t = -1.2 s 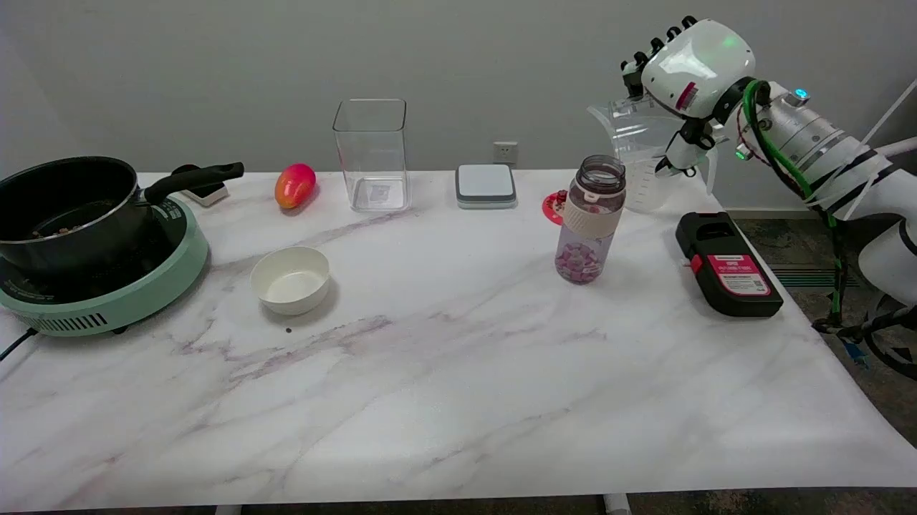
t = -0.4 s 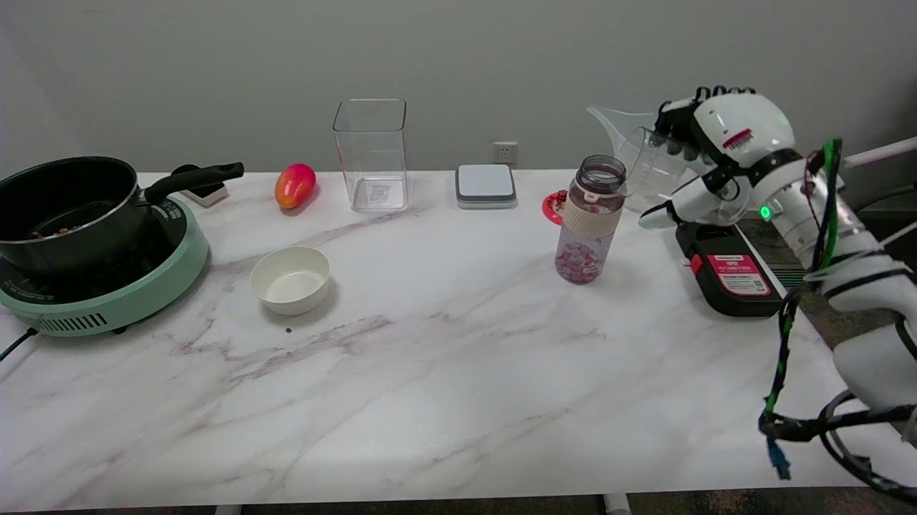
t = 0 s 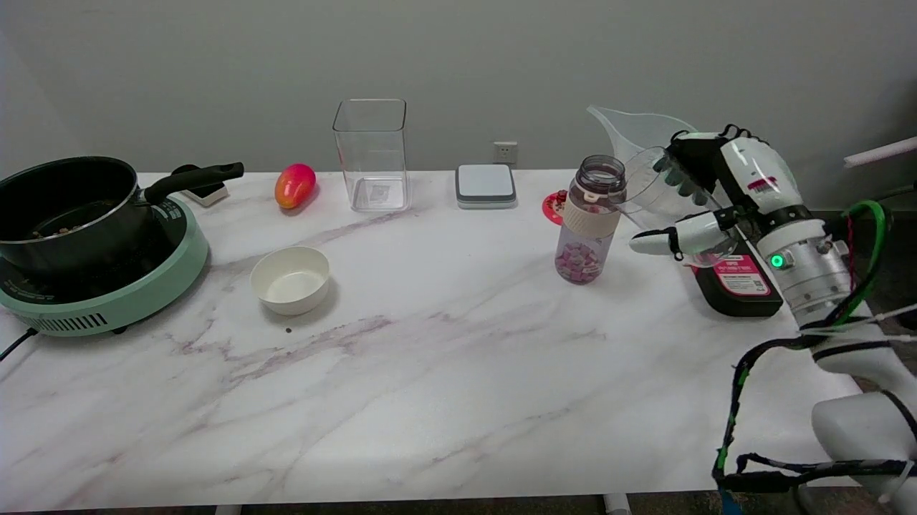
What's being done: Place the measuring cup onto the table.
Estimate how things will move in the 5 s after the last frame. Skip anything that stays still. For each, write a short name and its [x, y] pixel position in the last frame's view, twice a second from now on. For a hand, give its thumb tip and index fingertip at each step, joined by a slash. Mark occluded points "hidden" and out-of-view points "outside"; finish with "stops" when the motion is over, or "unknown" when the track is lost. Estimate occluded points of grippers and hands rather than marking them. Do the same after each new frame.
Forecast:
clear plastic measuring cup: [676, 209] [636, 243] [595, 276] [554, 307] [509, 300] [494, 296] [495, 297] [502, 304] [509, 306] stops
white five-fingered robot hand: [630, 243]/[656, 167] [597, 275]/[619, 201] [564, 308]/[581, 234] [529, 337]/[542, 264] [487, 331]/[497, 258] [472, 323]/[482, 255] [471, 320]/[483, 256] [479, 336]/[491, 251] [500, 366]/[509, 227] [528, 366]/[542, 211] [565, 348]/[574, 234]

